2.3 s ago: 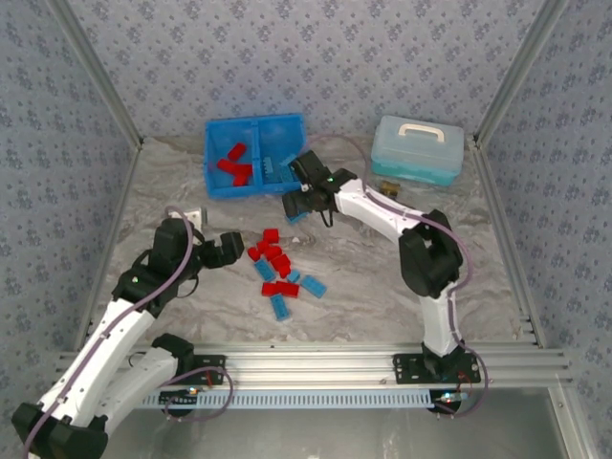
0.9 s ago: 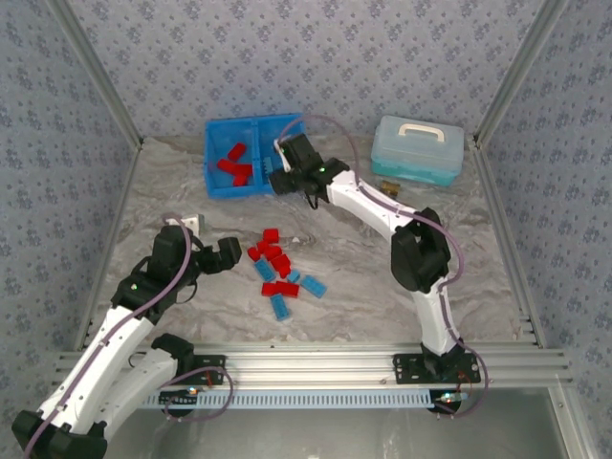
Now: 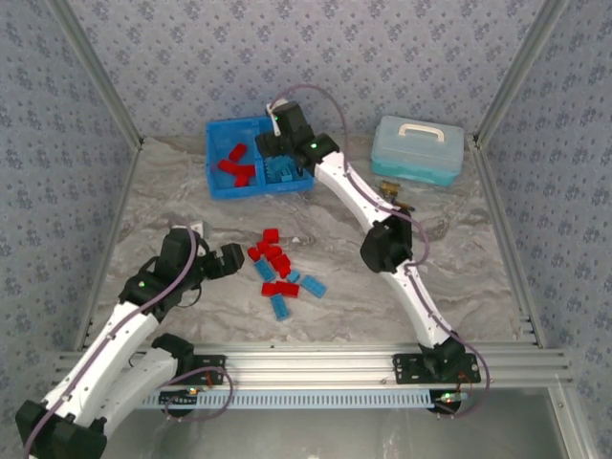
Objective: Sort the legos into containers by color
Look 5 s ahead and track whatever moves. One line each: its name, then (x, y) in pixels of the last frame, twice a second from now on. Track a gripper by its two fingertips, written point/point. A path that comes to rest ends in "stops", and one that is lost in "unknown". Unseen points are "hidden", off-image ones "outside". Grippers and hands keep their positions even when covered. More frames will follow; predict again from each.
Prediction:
long blue lego brick: (265, 270) (265, 270) (265, 270) (266, 272) (275, 228) (284, 185) (292, 151) hidden (291, 152) (291, 152) hidden
long blue lego brick: (314, 286) (314, 286) (314, 286) (314, 286) (314, 286) (314, 286) (314, 286) (314, 286) hidden (311, 257) hidden
robot's left gripper: (207, 261)/(237, 252) (238, 275)/(259, 268) (253, 270)/(270, 264) (254, 272)/(264, 268) (268, 195)/(278, 193) (278, 141)/(286, 139) (277, 128)/(297, 127) (264, 142)/(292, 145) (217, 221)/(251, 222) (213, 238)/(246, 236) (214, 242)/(246, 237)
robot's right gripper: (264, 139)/(290, 130) (293, 179)/(327, 167) (315, 221)/(348, 212) (313, 225)/(346, 217) (315, 225)/(350, 216) (325, 236)/(359, 228) (331, 248)/(365, 239) (319, 288)/(346, 268) (309, 291)/(318, 281) (307, 255)/(315, 248) (278, 158)/(287, 154)

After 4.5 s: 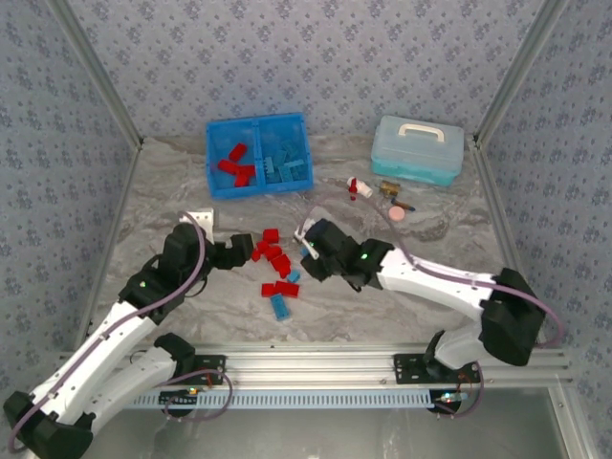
long blue lego brick: (311, 257) hidden hidden (275, 175) stops
small red lego brick: (253, 253) (253, 253) (253, 253) (253, 253) hidden hidden hidden hidden hidden (251, 162) (251, 162)
robot's left gripper: (213, 238)/(246, 237) (215, 241)/(246, 237) (210, 255)/(240, 248) (214, 265)/(245, 256) (236, 249)/(263, 256) (245, 248)/(260, 255) (252, 250)/(260, 254) (239, 186)/(249, 188) (229, 149)/(238, 149) (229, 146)/(244, 144) (254, 207)/(273, 205)
robot's right gripper: (308, 260)/(316, 253) (278, 160)/(288, 156) (269, 150)/(280, 146) (265, 152)/(286, 144) (277, 209)/(304, 186) (299, 225)/(330, 205) (300, 224)/(332, 205) (310, 225)/(344, 210) (321, 236)/(355, 223) (324, 236)/(359, 225) (313, 235)/(348, 223)

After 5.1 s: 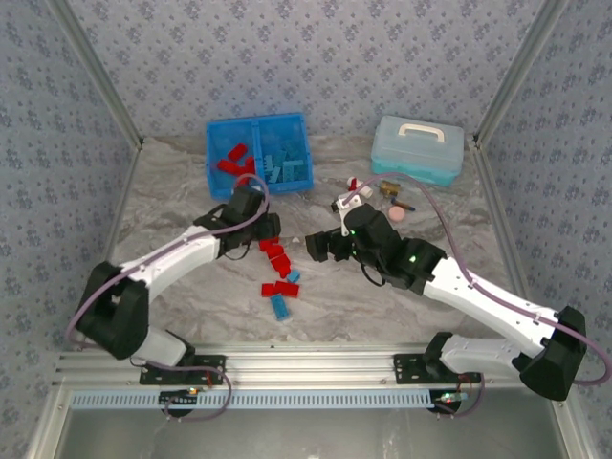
small red lego brick: (265, 244) hidden hidden hidden hidden hidden hidden (246, 155) stops
robot's left gripper: (255, 226)/(274, 223) (255, 246)/(272, 243) (257, 243)/(266, 241) (224, 161)/(234, 158) (226, 138)/(235, 136) (227, 145)/(241, 142) (252, 193)/(268, 190) (255, 233)/(286, 233) (267, 233)/(278, 233) (244, 188)/(258, 187) (228, 144)/(240, 142)

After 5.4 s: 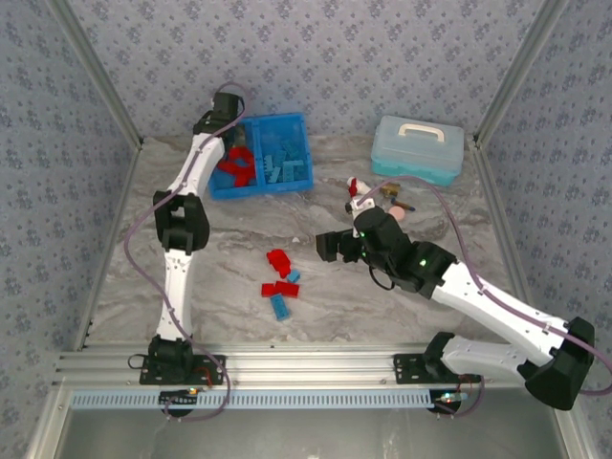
red lego brick: (275, 255) (275, 255) (275, 255) hidden hidden hidden hidden hidden (220, 153) stops
red lego brick: (280, 262) (280, 262) (280, 262) (280, 262) hidden hidden hidden hidden (246, 181) stops
robot's left gripper: (222, 138)/(238, 136) (224, 148)/(243, 143) (206, 217)/(239, 214) (189, 241)/(226, 241) (179, 238)/(218, 240) (155, 242)/(196, 238) (156, 243)/(196, 239) (155, 243)/(194, 237) (180, 244)/(215, 238) (245, 277)/(277, 280) (268, 266)/(287, 273)
robot's right gripper: (322, 237)/(357, 229) (315, 242)/(349, 233) (269, 253)/(298, 236) (265, 263)/(285, 249) (264, 249)/(277, 241) (217, 194)/(231, 186) (219, 169)/(232, 161) (207, 149)/(235, 132) (247, 168)/(280, 145) (302, 253)/(331, 234) (308, 243)/(339, 228)

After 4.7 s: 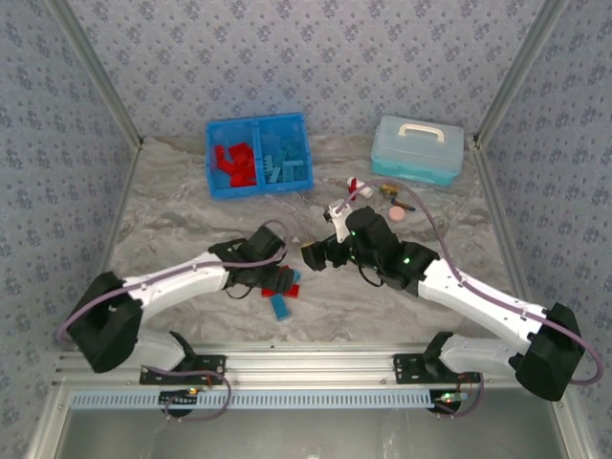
small red lego brick: (284, 272) hidden hidden hidden hidden hidden (241, 170) stops
long red lego brick: (287, 289) (287, 289) (287, 289) (287, 289) (287, 289) (287, 289) (287, 289) (291, 288) (299, 288) stops
robot's left gripper: (258, 273)/(285, 280) (277, 265)/(290, 272) (277, 258)/(283, 260) (227, 154)/(234, 153) (225, 159)/(238, 158) (239, 186)/(255, 186) (248, 275)/(264, 276) (257, 288)/(273, 288) (253, 292)/(264, 292) (240, 234)/(249, 233) (219, 157)/(228, 156)
robot's right gripper: (305, 247)/(335, 230) (310, 242)/(341, 228) (310, 241)/(342, 227) (314, 238)/(346, 227) (324, 236)/(356, 227) (320, 236)/(352, 227) (311, 239)/(343, 230) (312, 239)/(343, 231) (312, 239)/(343, 231) (313, 238)/(344, 231) (323, 237)/(355, 231)

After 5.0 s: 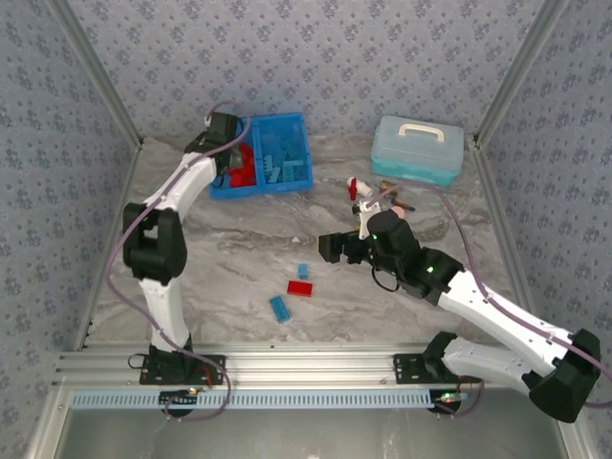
long red lego brick: (299, 289) (299, 289) (299, 289) (299, 289) hidden hidden hidden hidden (241, 160) (241, 179) (241, 179)
robot's left gripper: (219, 158)/(228, 157) (215, 162)/(229, 162) (239, 172)/(258, 172) (278, 257)/(311, 264) (281, 279)/(312, 286) (287, 286)/(304, 289) (261, 225)/(280, 224) (219, 159)/(237, 157) (222, 145)/(245, 143) (216, 152)/(246, 147) (215, 216)/(250, 218)
robot's right gripper: (323, 237)/(355, 231) (327, 237)/(359, 231) (326, 240)/(359, 235) (321, 239)/(353, 233) (334, 257)/(367, 252) (334, 254)/(367, 249) (333, 246)/(365, 241) (335, 244)/(367, 240) (337, 245)/(370, 241) (318, 256)/(350, 253) (287, 262)/(310, 258)

